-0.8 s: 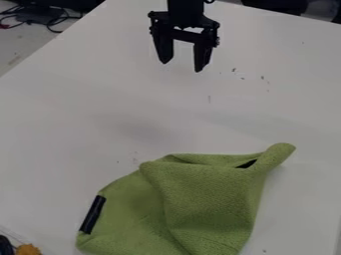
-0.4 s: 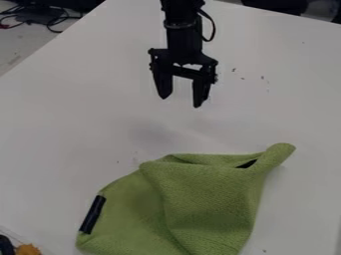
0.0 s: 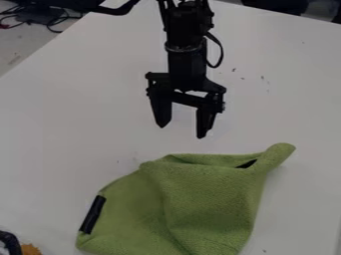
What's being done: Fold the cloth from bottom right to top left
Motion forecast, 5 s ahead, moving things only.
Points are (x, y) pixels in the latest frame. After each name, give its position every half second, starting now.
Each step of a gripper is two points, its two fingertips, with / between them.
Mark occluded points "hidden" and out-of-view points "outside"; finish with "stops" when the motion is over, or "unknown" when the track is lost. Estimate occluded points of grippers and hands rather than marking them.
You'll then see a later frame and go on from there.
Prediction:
green cloth: (184, 203) (184, 203) (185, 204) (187, 196) (175, 159) (165, 128) (148, 118) (138, 117) stops
black robot gripper: (162, 127)/(200, 138) (167, 168)/(213, 182) (173, 198)/(216, 216) (176, 196)/(216, 217) (167, 156)/(201, 175) (157, 125)/(187, 142) (141, 116)/(169, 132) (129, 104)/(158, 118) (133, 92)/(166, 105) (141, 81)/(177, 92) (146, 74)/(184, 85)

